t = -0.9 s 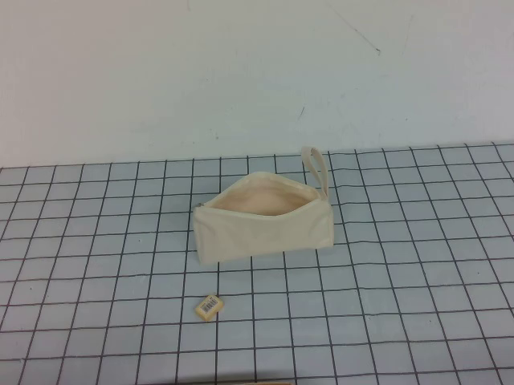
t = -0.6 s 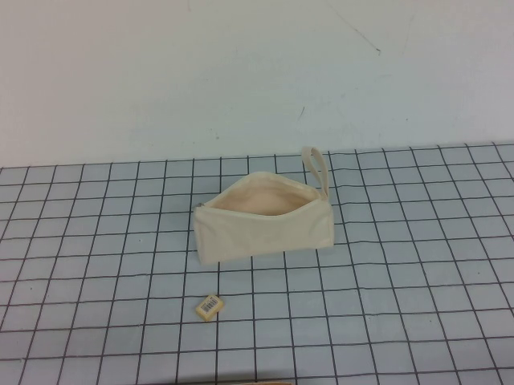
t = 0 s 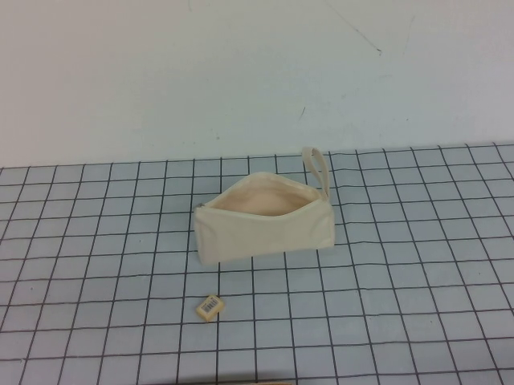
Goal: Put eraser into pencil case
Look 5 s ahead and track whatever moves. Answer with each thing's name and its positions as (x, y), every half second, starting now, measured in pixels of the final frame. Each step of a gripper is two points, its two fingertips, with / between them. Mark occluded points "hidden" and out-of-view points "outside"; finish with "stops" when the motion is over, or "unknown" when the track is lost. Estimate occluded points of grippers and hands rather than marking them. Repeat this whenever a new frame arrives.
small yellow eraser: (210, 307) (210, 307) (210, 307) (210, 307) (207, 308) (213, 296) hidden hidden hidden hidden hidden
robot's left gripper: outside outside (75, 258)/(75, 258) (190, 292)/(210, 299) (203, 297)/(227, 307) (207, 300)/(219, 305) (255, 148)/(269, 150) (253, 167)/(275, 172) (205, 69)/(206, 69) (20, 98)/(20, 98) outside

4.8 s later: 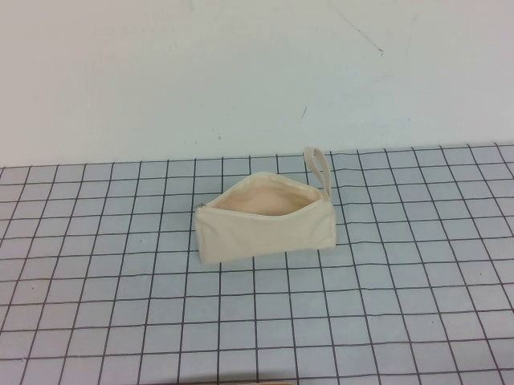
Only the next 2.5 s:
robot's left gripper: outside outside (4, 368)/(4, 368) outside outside outside

